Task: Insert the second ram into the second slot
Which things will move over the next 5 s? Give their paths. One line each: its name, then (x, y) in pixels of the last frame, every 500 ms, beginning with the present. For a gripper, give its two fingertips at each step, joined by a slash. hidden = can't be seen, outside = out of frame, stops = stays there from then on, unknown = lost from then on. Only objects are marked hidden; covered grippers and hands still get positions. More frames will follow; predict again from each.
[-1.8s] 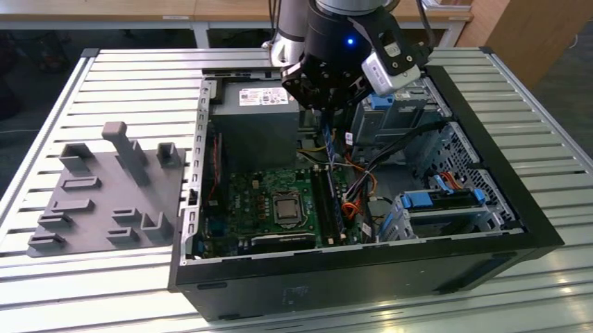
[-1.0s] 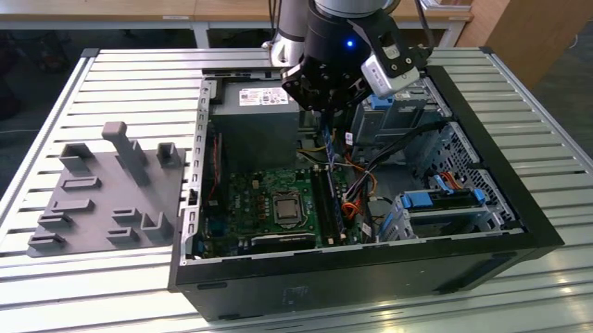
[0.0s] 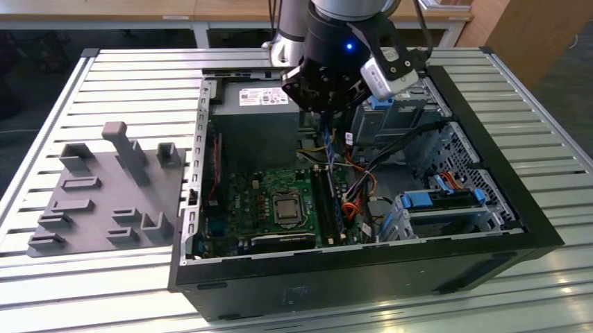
RAM stick: (329, 148) (329, 150) (328, 152) (328, 154) (328, 157) (327, 160) (327, 163) (327, 166) (326, 168) stops
gripper: (327, 128)/(324, 128) (327, 129)/(324, 129) (326, 130)/(324, 130) (325, 132)/(323, 132) (325, 135)/(322, 135) (325, 137)/(322, 138) (324, 139)/(322, 139) (324, 141)/(322, 142) (324, 143)/(321, 144) stops

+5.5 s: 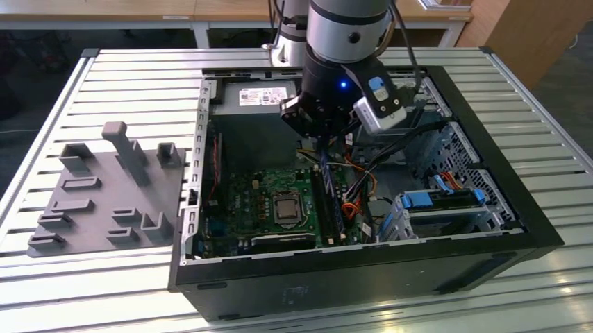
RAM stick: (325, 174) (325, 176) (325, 178) (324, 180) (324, 181) (324, 183) (323, 185) (323, 186) stops
gripper: (323, 150)/(321, 150) (323, 151)/(320, 152) (322, 153)/(320, 153) (322, 155)/(320, 155) (322, 157)/(319, 157) (321, 158)/(319, 158) (321, 160)/(319, 160) (321, 162)/(319, 162) (321, 163)/(318, 163) stops

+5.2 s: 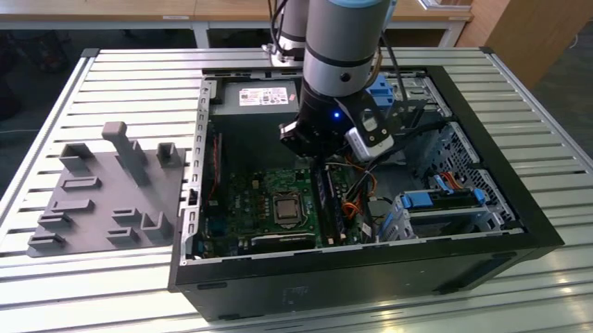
gripper: (320, 167)/(317, 167) (319, 168)/(317, 168) (320, 170)/(318, 170) (321, 173)/(318, 173) (322, 174)/(320, 175) (324, 176)/(322, 177) (324, 179)/(322, 180) (326, 182)/(323, 182) (326, 183)/(324, 183) (327, 185)/(324, 185) (326, 188)/(324, 188)

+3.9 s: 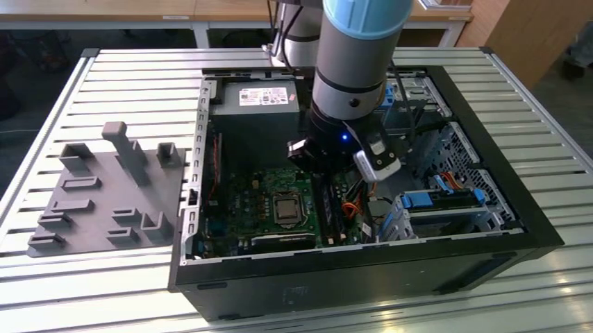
gripper: (326, 183)/(324, 183) (327, 185)/(324, 185) (326, 188)/(324, 188) (326, 190)/(323, 190) (326, 190)/(324, 190) (326, 191)/(324, 191) stops

